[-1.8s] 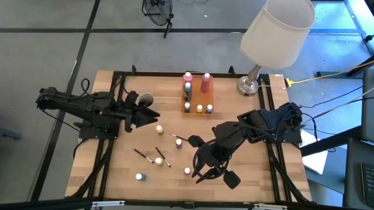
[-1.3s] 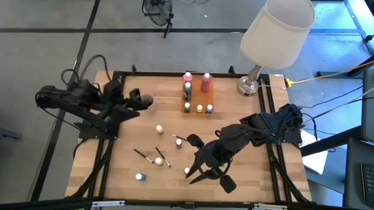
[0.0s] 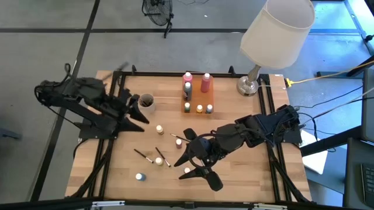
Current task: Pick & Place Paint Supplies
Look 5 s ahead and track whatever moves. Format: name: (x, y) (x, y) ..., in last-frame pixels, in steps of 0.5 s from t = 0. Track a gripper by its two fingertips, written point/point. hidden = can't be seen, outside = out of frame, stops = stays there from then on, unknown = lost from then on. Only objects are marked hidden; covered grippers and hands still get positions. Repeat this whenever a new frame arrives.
robot's left gripper: (149, 124)/(144, 132) (152, 121)/(151, 128) (154, 126)/(149, 131) (152, 127)/(147, 133) (145, 130)/(143, 135) (146, 130)/(143, 139) (150, 129)/(148, 139) (151, 130)/(150, 139) (151, 126)/(152, 135) (153, 128)/(153, 136) (155, 129)/(155, 137)
robot's right gripper: (179, 179)/(175, 167) (179, 179)/(175, 167) (180, 179)/(175, 167) (180, 179)/(176, 167) (181, 181)/(177, 169) (181, 180)/(177, 168) (182, 182)/(178, 170) (182, 181)/(177, 169) (178, 175)/(175, 163) (176, 171)/(172, 160) (175, 169)/(171, 158)

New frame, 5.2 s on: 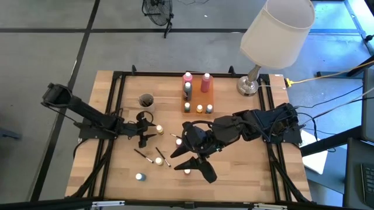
yellow paint bottle with white cap: (160, 130) (160, 130) (160, 130) (160, 130) (160, 130) (160, 129) (160, 123) (161, 118) (161, 116) (163, 121) (165, 125)
robot's left gripper: (156, 126)/(157, 134) (162, 127)/(162, 136) (161, 129)/(162, 137) (161, 127)/(162, 135) (162, 128)/(162, 134) (162, 129)/(162, 134) (164, 131)/(164, 135) (166, 118)/(166, 123) (164, 114)/(163, 119) (169, 125)/(167, 130) (169, 124)/(168, 129)
robot's right gripper: (174, 169)/(171, 157) (174, 169)/(171, 157) (174, 169)/(171, 158) (174, 169)/(171, 157) (173, 166)/(170, 155) (172, 164)/(169, 153) (173, 164)/(170, 153) (187, 165)/(184, 155) (176, 140)/(176, 131) (168, 142)/(168, 129) (165, 131)/(169, 114)

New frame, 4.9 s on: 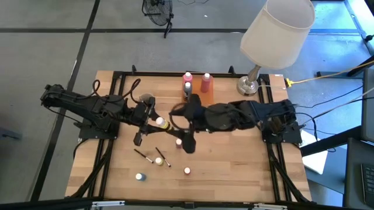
yellow paint bottle with white cap: (165, 125) (165, 125) (165, 124) (165, 124) (165, 124) (164, 124) (164, 123) (165, 122) (173, 117) (196, 103) (221, 96)
robot's left gripper: (169, 124)/(167, 129) (169, 123)/(168, 129) (169, 123)/(168, 129) (169, 124)/(168, 129) (169, 124)/(167, 130) (169, 123)/(167, 130) (169, 119)/(166, 128) (166, 117)/(163, 127) (158, 112)/(155, 123) (154, 110)/(151, 120) (154, 108)/(151, 118)
robot's right gripper: (165, 131)/(170, 115) (160, 129)/(164, 113) (156, 126)/(161, 111) (156, 123)/(160, 111) (157, 122)/(158, 116) (157, 123)/(158, 117) (156, 122)/(158, 116) (158, 120)/(160, 114) (165, 116)/(167, 111) (188, 101)/(191, 96) (226, 88)/(231, 83)

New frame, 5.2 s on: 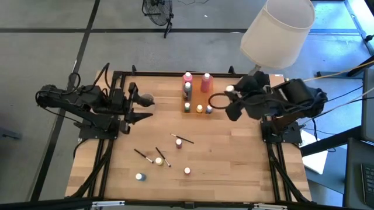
yellow paint bottle with white cap: (230, 94) hidden hidden (198, 93) (197, 91) (196, 88) (196, 85) (199, 82) (196, 83) (192, 84) (192, 84)
robot's left gripper: (154, 104)/(153, 114) (155, 100)/(154, 110) (151, 98)/(150, 108) (140, 87)/(141, 96) (139, 83)/(140, 92) (144, 85)/(145, 93) (172, 84)/(175, 94) (180, 83)/(182, 93) (188, 84)/(190, 95) (190, 82)/(193, 93) (192, 85)/(193, 92)
robot's right gripper: (224, 91)/(229, 86) (214, 99)/(218, 94) (197, 94)/(200, 90) (193, 96)/(195, 92) (189, 95)/(190, 91) (188, 90)/(188, 85) (198, 79)/(197, 73) (200, 79)/(199, 72) (197, 79)/(196, 73) (192, 81)/(191, 75) (191, 82)/(190, 76)

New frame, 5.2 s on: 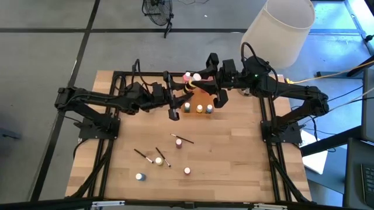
yellow paint bottle with white cap: (192, 84) (191, 83) (183, 93) (181, 93) stops
robot's left gripper: (192, 85)/(193, 92) (190, 84)/(192, 92) (181, 92)/(181, 100) (178, 92)/(179, 99) stops
robot's right gripper: (191, 82)/(190, 76) (191, 89)/(189, 77) (203, 92)/(202, 81) (194, 96)/(195, 87) (189, 91)/(191, 83) (185, 94)/(187, 86) (185, 95)/(187, 88) (183, 93)/(184, 88) stops

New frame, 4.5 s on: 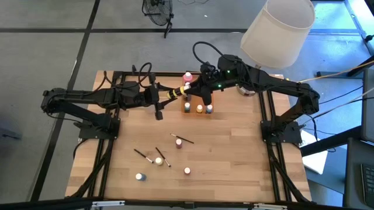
yellow paint bottle with white cap: (179, 92) (178, 92) (178, 93) (181, 93) (190, 92) (206, 90) hidden hidden hidden hidden hidden
robot's left gripper: (176, 90)/(178, 98) (176, 90)/(178, 99) (174, 90)/(177, 101) (168, 87)/(171, 98) (151, 84)/(155, 94) (152, 89)/(155, 99) (154, 90)/(157, 100) (155, 94)/(158, 104) stops
robot's right gripper: (184, 92)/(184, 89) (184, 92)/(184, 89) (184, 92)/(184, 89) (185, 94)/(186, 90) (193, 92)/(196, 89) (207, 90)/(210, 87) (208, 95)/(211, 92) (206, 96)/(210, 93) (205, 99)/(208, 96) stops

